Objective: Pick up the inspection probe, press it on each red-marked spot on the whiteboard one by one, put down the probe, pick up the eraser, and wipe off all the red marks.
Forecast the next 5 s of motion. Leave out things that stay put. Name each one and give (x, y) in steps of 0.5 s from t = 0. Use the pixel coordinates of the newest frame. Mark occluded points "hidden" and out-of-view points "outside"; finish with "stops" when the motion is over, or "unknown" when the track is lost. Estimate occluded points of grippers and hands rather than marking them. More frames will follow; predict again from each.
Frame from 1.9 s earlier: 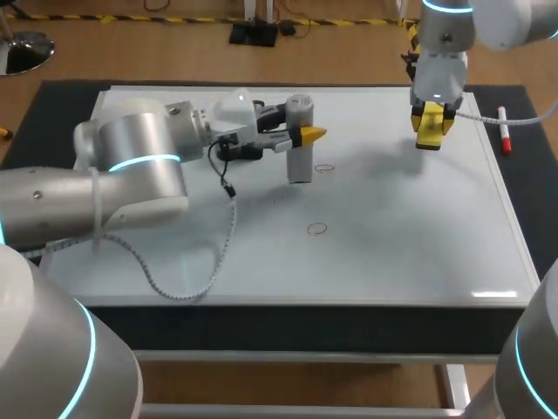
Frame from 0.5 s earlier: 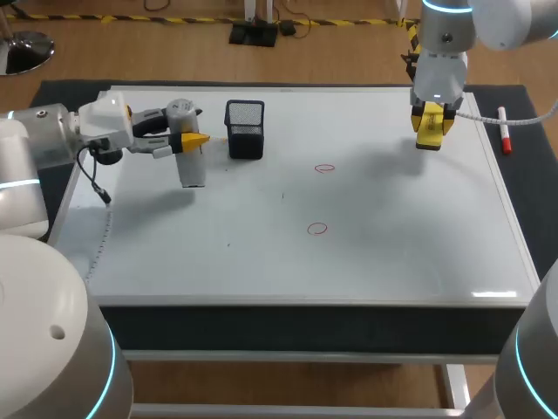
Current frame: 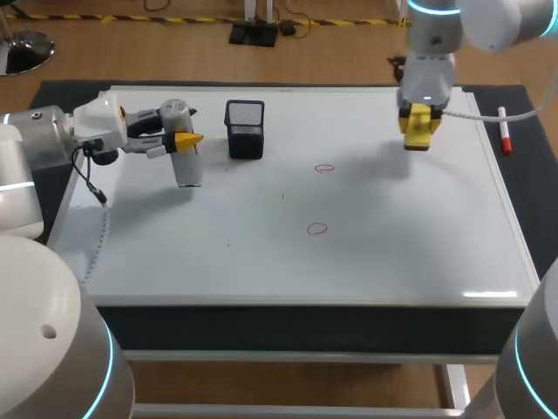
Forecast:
yellow whiteboard eraser: (419, 126) (363, 147) (329, 161) (320, 164) (329, 163) (342, 161) (349, 149) (336, 145) (319, 157) (319, 162) (326, 162)
robot's right gripper: (420, 129) (365, 149) (330, 161) (317, 164) (329, 165) (343, 163) (361, 154) (337, 145) (317, 160) (316, 165) (325, 166)

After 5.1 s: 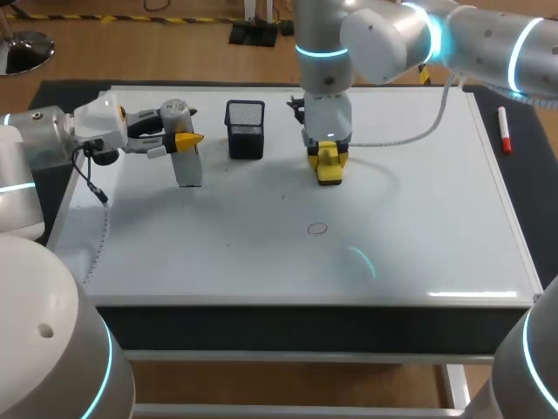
gray inspection probe: (182, 144) (182, 144) (182, 144) (185, 145) (209, 152) (260, 164) (298, 174) (316, 181) (316, 184) (317, 185) (313, 182)
yellow whiteboard eraser: (328, 162) (358, 154) (382, 137) (404, 126) stops
robot's left gripper: (191, 122) (191, 122) (191, 122) (191, 122) (221, 122) (280, 144) (319, 151) (331, 159) (331, 164) stops
robot's right gripper: (329, 164) (359, 155) (386, 136) (406, 129) stops

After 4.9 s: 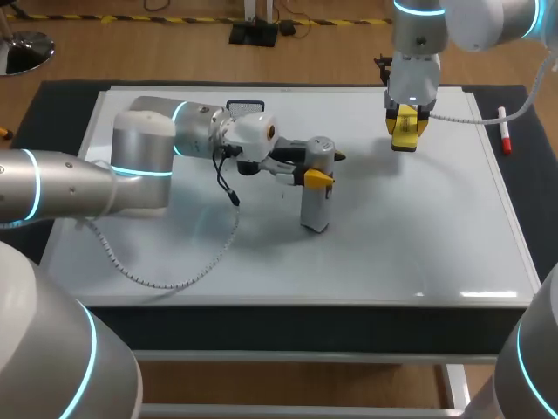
gray inspection probe: (317, 185) (297, 169) (232, 146) (194, 142) (180, 147) stops
yellow whiteboard eraser: (405, 127) (405, 127) (405, 127) (405, 127) (405, 129) (401, 141) (386, 179) (360, 205) (329, 221) (316, 227) (320, 225)
robot's left gripper: (333, 166) (310, 150) (243, 126) (204, 120) (190, 126) stops
robot's right gripper: (407, 130) (407, 130) (407, 130) (407, 130) (407, 130) (402, 147) (390, 185) (359, 214) (328, 225) (316, 229) (320, 226)

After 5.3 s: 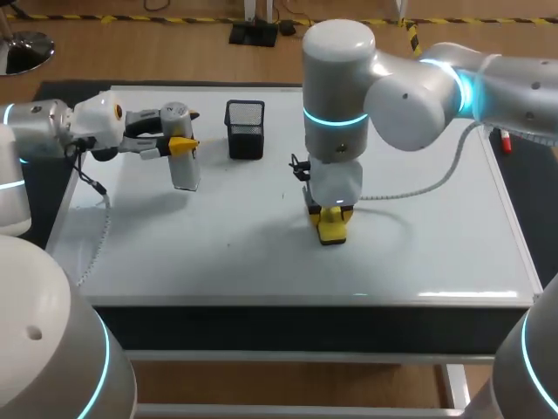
yellow whiteboard eraser: (330, 220) (349, 204) (358, 188) (351, 171) (345, 154) (343, 144) (343, 140) stops
robot's right gripper: (331, 222) (346, 216) (371, 185) (375, 184) (351, 161) (338, 133) (338, 128) (345, 133) (344, 136) (344, 133) (359, 107)

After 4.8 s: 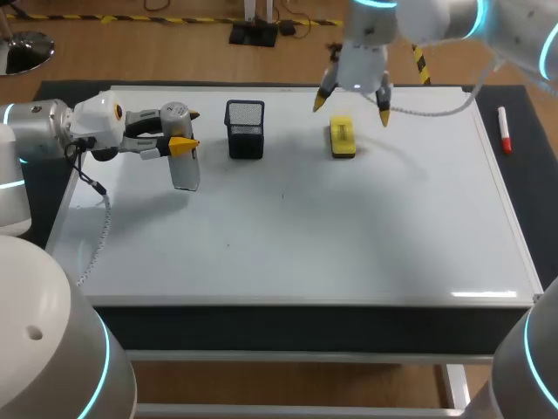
gray inspection probe: (180, 147) (180, 147) (184, 136) (190, 119) (196, 102) (210, 86) (231, 70) (239, 75) (242, 87) (245, 101) (246, 108)
robot's left gripper: (190, 126) (190, 126) (190, 126) (190, 126) (201, 88) (223, 56) (242, 47) (250, 48) (251, 66) (254, 80) (257, 84)
robot's right gripper: (351, 118) (369, 86) (391, 60) (398, 58) stops

